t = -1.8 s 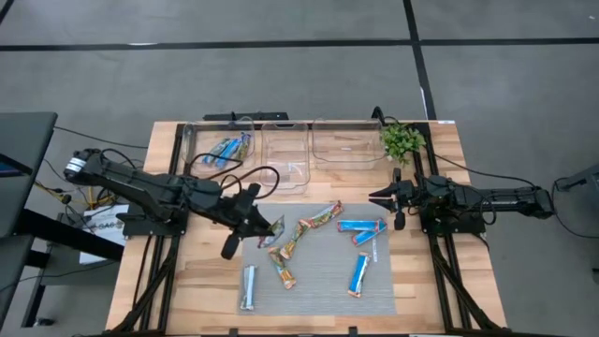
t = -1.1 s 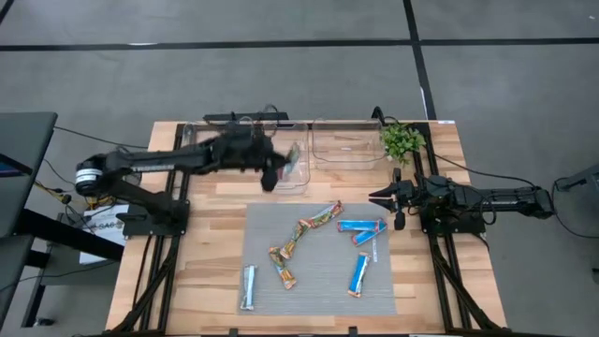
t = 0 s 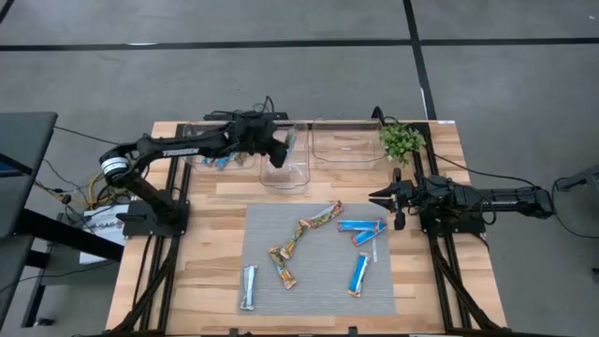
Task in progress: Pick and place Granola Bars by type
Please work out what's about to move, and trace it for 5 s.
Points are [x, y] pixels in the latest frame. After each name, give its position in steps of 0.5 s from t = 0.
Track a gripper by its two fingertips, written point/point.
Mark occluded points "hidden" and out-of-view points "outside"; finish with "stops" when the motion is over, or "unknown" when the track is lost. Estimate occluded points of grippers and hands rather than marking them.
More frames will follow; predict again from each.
green and red granola bar: [289, 146] [289, 154] [289, 162] stops
robot's left gripper: [287, 145]/[288, 146] [286, 156]/[290, 159] [291, 152]/[295, 156] [294, 143]/[296, 149] [289, 172]/[288, 179] [268, 239]/[263, 247] [245, 272]/[237, 280] [245, 270]/[237, 274] [252, 287]/[244, 289] [252, 290]/[244, 291] [251, 292]/[243, 293]

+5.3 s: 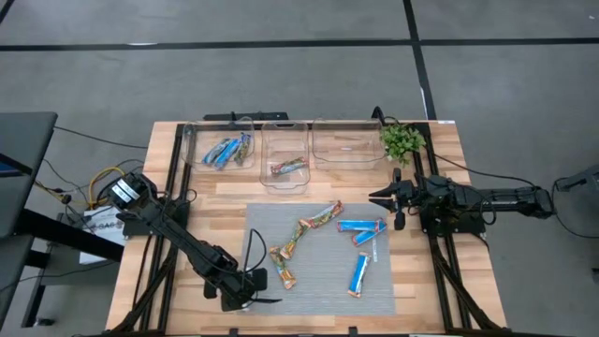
blue and silver granola bar: [248, 287] [278, 280] [309, 273] [335, 261] [342, 221] [332, 141] [341, 123] [343, 131] [338, 144] [336, 150] [336, 151]
robot's left gripper: [246, 293]/[245, 293] [260, 291]/[259, 291] [296, 286]/[295, 286] [332, 258]/[332, 259] [339, 218]/[339, 218] [330, 133]/[330, 134] [338, 119]/[338, 119] [345, 130]/[345, 130] [341, 128]/[344, 133] [345, 130]/[348, 135] [355, 138]/[356, 145]

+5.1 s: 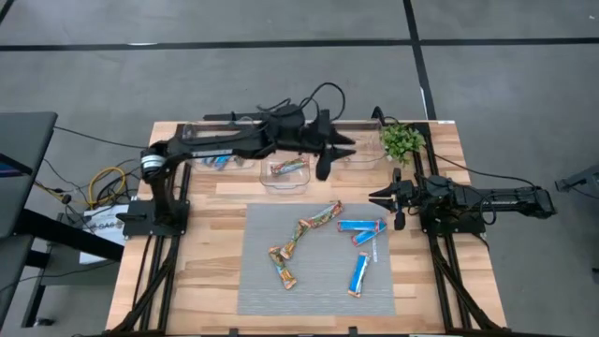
green and orange granola bar: [282, 268] [282, 268] [282, 268] [282, 268] [282, 268] [283, 268] [284, 269] [298, 251] [321, 222] [344, 192] [349, 161]
robot's left gripper: [355, 144]/[355, 151] [343, 193]/[341, 201] [281, 255]/[275, 260] [265, 255]/[258, 260] [272, 259]/[265, 263] [281, 261]/[273, 265] [288, 264]/[277, 270] [282, 268]/[279, 270] [312, 261]/[310, 263] [350, 202]/[350, 205] [350, 166]/[351, 168]

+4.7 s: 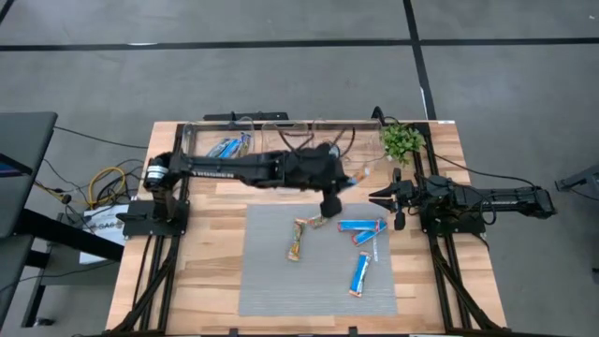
green and orange granola bar: [353, 181] [347, 148] [346, 138] [348, 144] [350, 150] stops
robot's left gripper: [353, 182]/[353, 184] [346, 154]/[347, 156] [337, 132]/[338, 134] [337, 133]/[340, 137] [341, 137]/[345, 144] [341, 144]/[344, 151] [307, 171]/[310, 178] [271, 210]/[274, 216] [257, 226]/[261, 232] [260, 225]/[265, 230] [288, 228]/[294, 233]

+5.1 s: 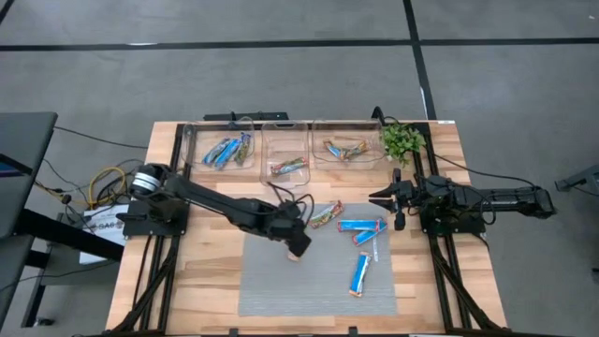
green and orange granola bar: [297, 240] [297, 240] [300, 240] [303, 240] hidden hidden [320, 247] stops
robot's left gripper: [291, 230]/[297, 235] [288, 233]/[295, 238] [294, 242]/[300, 246] [295, 241]/[303, 247] [298, 243]/[300, 244] [319, 237]/[322, 239] [336, 218]/[338, 219] [326, 227]/[328, 229] [319, 245]/[328, 253] [313, 242]/[323, 252] [313, 250]/[322, 261]

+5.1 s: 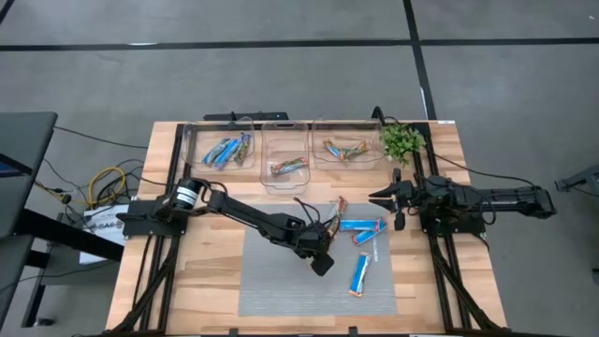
green and orange granola bar: [320, 247] [320, 246] [320, 246] [327, 255] [344, 252] [366, 217] [363, 180] [352, 138] [336, 129] [330, 131] [320, 151]
robot's left gripper: [314, 252]/[323, 262] [311, 248]/[317, 254] [312, 251]/[314, 253] [323, 261]/[325, 264] [335, 261]/[336, 264] [359, 227]/[360, 229] [364, 195]/[365, 197] [349, 142]/[350, 143] [335, 137]/[336, 139] [326, 136]/[327, 139] [327, 134]/[331, 142]

